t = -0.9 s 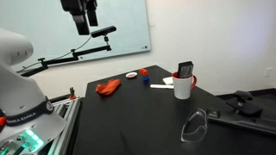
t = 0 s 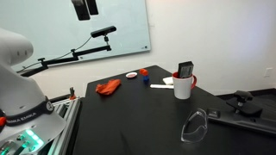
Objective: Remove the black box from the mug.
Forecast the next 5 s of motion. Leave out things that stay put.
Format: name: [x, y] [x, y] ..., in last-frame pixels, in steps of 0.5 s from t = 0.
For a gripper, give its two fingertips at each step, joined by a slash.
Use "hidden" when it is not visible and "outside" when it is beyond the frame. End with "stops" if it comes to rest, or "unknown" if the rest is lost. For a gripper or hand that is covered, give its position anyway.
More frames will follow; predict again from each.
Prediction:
gripper: [85, 20]/[94, 16] [126, 6]/[120, 8] outside [144, 3]/outside [177, 37]/[156, 31] [191, 46]/[169, 41] [197, 53]/[179, 46] [197, 54]/[181, 47] [194, 68]/[180, 59] [192, 69]/[179, 61] [191, 71]/[183, 66]

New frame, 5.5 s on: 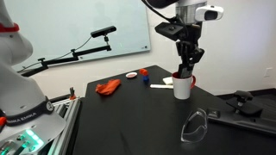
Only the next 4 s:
black box: [184, 80] [171, 67] [161, 68] [160, 86] [165, 95] [168, 98] stops
gripper: [189, 71]/[185, 68] [186, 51]/[181, 49] [161, 58]/[156, 57] [165, 77]/[159, 77] [168, 80]/[158, 80] [172, 77]/[154, 79] [171, 77]/[153, 78] [162, 71]/[148, 70] [154, 58]/[142, 57]

